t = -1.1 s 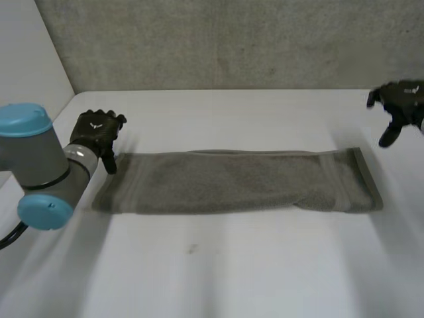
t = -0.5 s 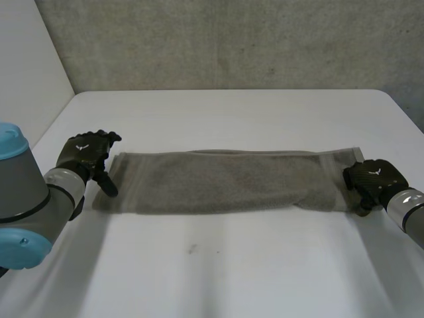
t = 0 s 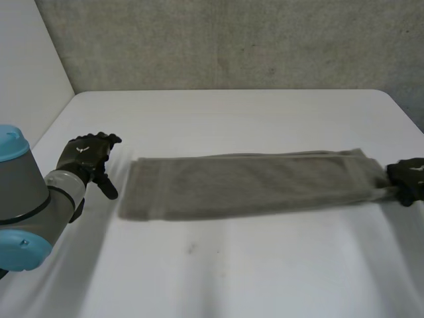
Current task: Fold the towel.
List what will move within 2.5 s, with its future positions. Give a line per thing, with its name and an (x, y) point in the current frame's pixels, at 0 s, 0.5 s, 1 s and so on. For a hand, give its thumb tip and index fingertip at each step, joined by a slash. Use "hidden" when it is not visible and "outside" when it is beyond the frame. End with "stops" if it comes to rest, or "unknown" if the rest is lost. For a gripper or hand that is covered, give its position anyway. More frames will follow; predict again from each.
grey towel: (254, 184) (261, 189) (244, 191) (230, 190) (219, 190) (214, 194)
left robot hand: (114, 196)/(121, 141) (112, 189)/(118, 131) (116, 189)/(122, 129) (129, 183)/(136, 120) (148, 188)/(154, 127) (177, 211)/(176, 158)
right robot hand: (403, 202)/(390, 184) (287, 140)/(274, 118) (223, 185)/(197, 146) (224, 190)/(200, 159) (230, 198)/(209, 166) (244, 209)/(224, 163)

